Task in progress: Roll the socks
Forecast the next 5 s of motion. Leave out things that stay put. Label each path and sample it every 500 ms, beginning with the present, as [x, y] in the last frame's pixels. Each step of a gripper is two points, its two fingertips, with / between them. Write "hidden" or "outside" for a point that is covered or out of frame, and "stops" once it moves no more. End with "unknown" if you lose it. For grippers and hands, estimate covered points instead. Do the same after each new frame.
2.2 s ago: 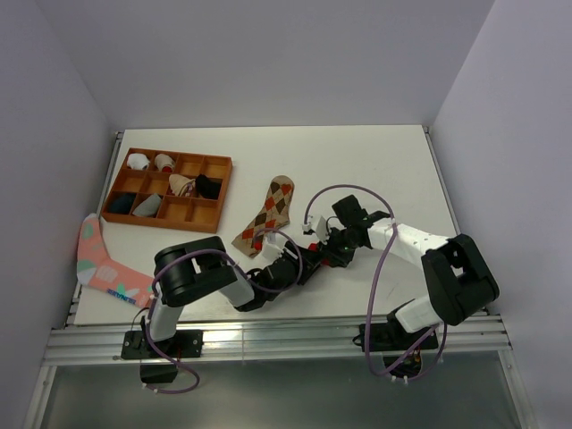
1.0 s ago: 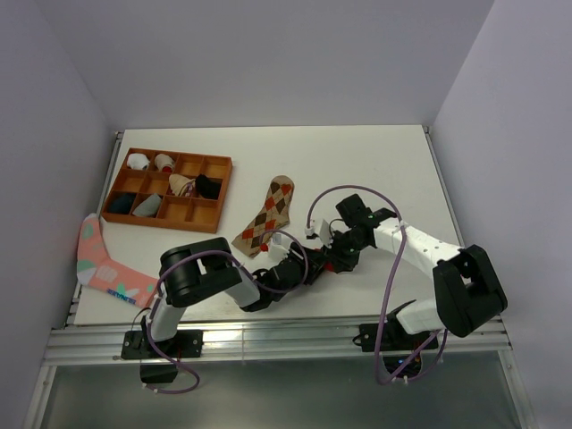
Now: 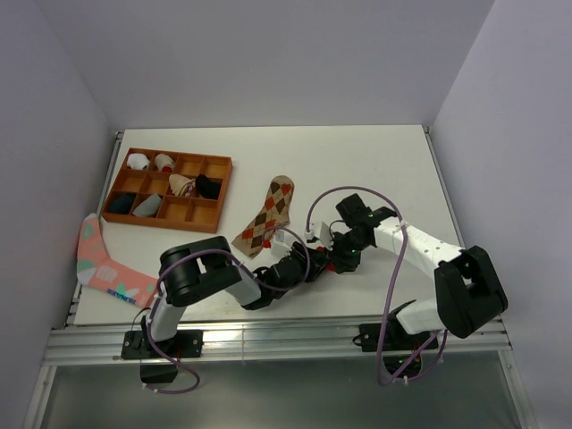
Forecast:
rolled red sock: [327, 259] [325, 255] [323, 251] [264, 231] [204, 210] [177, 202] [179, 203] [178, 205] stops
robot's left gripper: [330, 259]/[333, 253] [328, 249]/[332, 244] [323, 249]/[328, 245] [268, 204]/[272, 198] [185, 199]/[187, 192] [167, 200]/[169, 192] [173, 205]/[176, 198] [172, 203]/[177, 196] [171, 210]/[177, 204] stops
robot's right gripper: [336, 272]/[337, 265] [333, 268]/[336, 254] [335, 261]/[342, 245] [345, 233]/[356, 218] stops

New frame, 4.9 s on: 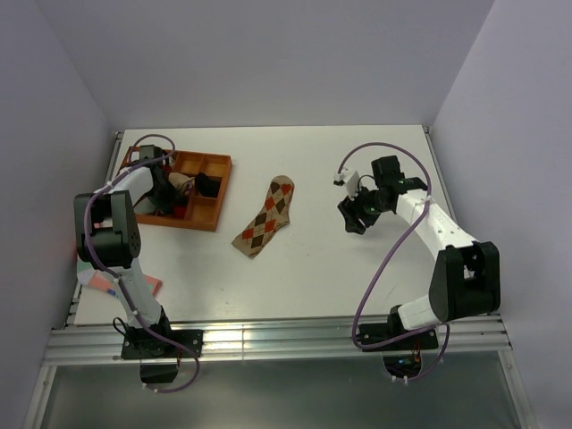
robot's left gripper: [172, 213]/[178, 207] [170, 213]/[179, 206] [163, 216]/[174, 206] [158, 207]/[170, 197] [169, 190]/[180, 180] [183, 198]/[192, 189] [188, 196]/[196, 188] [193, 195]/[201, 187] [195, 193]/[204, 185] [195, 193]/[205, 185] [196, 197]/[205, 190]
robot's right gripper: [347, 229]/[356, 217] [348, 230]/[357, 218] [348, 230]/[357, 218] [348, 230]/[358, 218] [327, 224]/[335, 211] [277, 232]/[284, 218] [243, 245]/[249, 231] [239, 244]/[246, 231] [238, 251]/[244, 239] [242, 256]/[248, 245] [249, 254]/[251, 250]

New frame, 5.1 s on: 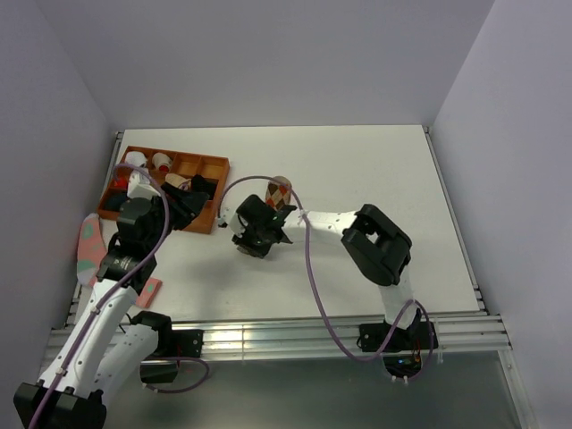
brown argyle sock: [267, 217] [281, 237] [283, 238] [284, 238] [284, 238] [284, 238] [284, 238] [284, 238] [285, 239] [285, 240] [288, 245]
robot's left gripper: [197, 201]/[205, 194] [229, 230]/[236, 227] [249, 233]/[255, 232] [240, 228]/[246, 226] [222, 207]/[227, 204] [221, 207]/[227, 203] [223, 208]/[228, 204] [226, 208]/[231, 205] [231, 212]/[234, 211] [241, 221]/[242, 221] [269, 250]/[274, 252]
robot's right gripper: [253, 254]/[255, 250] [286, 265]/[286, 263] [295, 271]/[297, 266] [304, 269]/[306, 257] [303, 273]/[304, 258] [301, 282]/[300, 266] [299, 282]/[298, 268] [297, 280]/[296, 270] [298, 280]/[297, 277] [297, 278]/[297, 277] [302, 285]/[302, 285]

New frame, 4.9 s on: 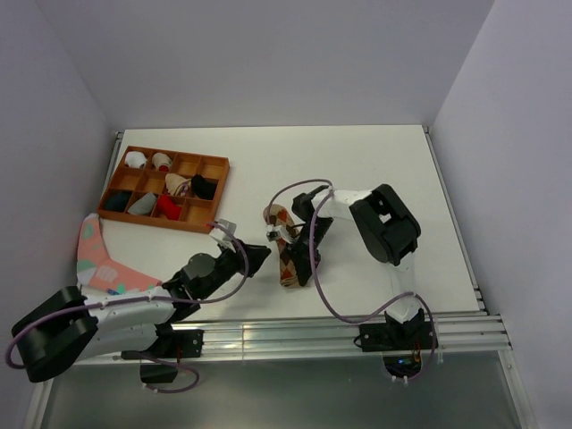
robot's left gripper: [266, 247]/[270, 248] [284, 264]/[290, 270] [289, 273]/[295, 279] [292, 277]/[297, 283] [291, 278]/[297, 284] [294, 277]/[295, 278] [294, 275]/[294, 275] [293, 271]/[293, 271] [294, 268]/[294, 268] [293, 274]/[293, 274] [294, 278]/[294, 278]
robot's right gripper: [301, 284]/[301, 284] [302, 285]/[302, 284] [302, 285]/[302, 285] [303, 284]/[303, 284] [303, 283]/[303, 283] [303, 282]/[303, 282] [302, 269]/[305, 264] [325, 236]/[330, 228] [311, 272]/[312, 259] [307, 282]/[305, 270] [301, 285]/[298, 274]

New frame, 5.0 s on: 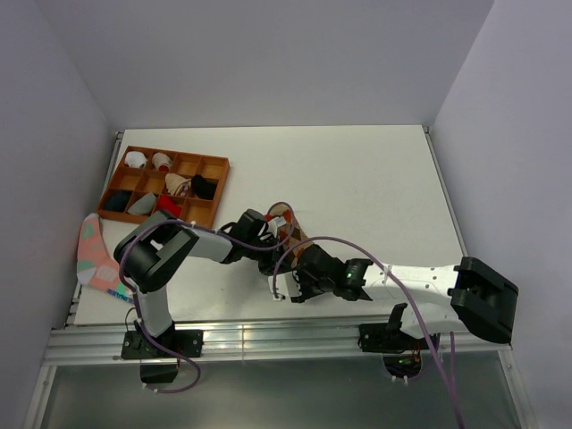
brown argyle sock: [292, 241] [292, 241] [292, 241] [285, 245] [284, 244] [290, 249] [293, 253] stops
robot's left gripper: [294, 278]/[294, 278] [294, 278]/[294, 278] [294, 279]/[294, 279] [290, 280]/[290, 280] [285, 273]/[285, 273] [274, 263]/[278, 262] [273, 265]/[277, 266] [290, 273]/[297, 278] [298, 275]/[305, 281] [303, 278]/[307, 282] [308, 280]/[309, 281]
robot's right gripper: [301, 286]/[298, 275] [302, 288]/[299, 277] [302, 287]/[300, 280] [300, 282]/[299, 280] [297, 279]/[296, 278] [304, 278]/[304, 277] [305, 284]/[305, 283] [308, 283]/[308, 282] [309, 283]/[309, 283] [310, 283]/[310, 282] [309, 278]/[311, 275]

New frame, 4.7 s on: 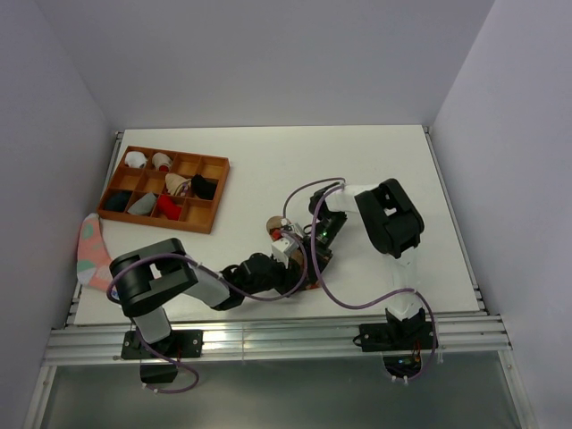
brown argyle sock: [297, 253] [296, 255] [296, 254] [296, 252] [294, 249] [295, 249] [294, 248] [293, 248] [292, 248] [287, 251] [285, 255]
robot's left gripper: [307, 280]/[308, 281] [309, 279]/[310, 280] [308, 278]/[309, 278] [303, 276]/[304, 276] [299, 276]/[300, 276] [298, 277]/[299, 277] [297, 277]/[297, 277] [296, 278]/[297, 277] [295, 279]/[296, 279] [290, 280]/[293, 279] [273, 268]/[277, 266]
robot's right gripper: [311, 283]/[311, 282] [312, 267]/[314, 264] [326, 253]/[330, 246] [325, 279]/[325, 265] [311, 285]/[309, 270] [306, 292]/[303, 277] [303, 287]/[301, 275] [303, 284]/[301, 271] [303, 283]/[301, 273] [300, 285]/[299, 281] [304, 286]/[303, 282]

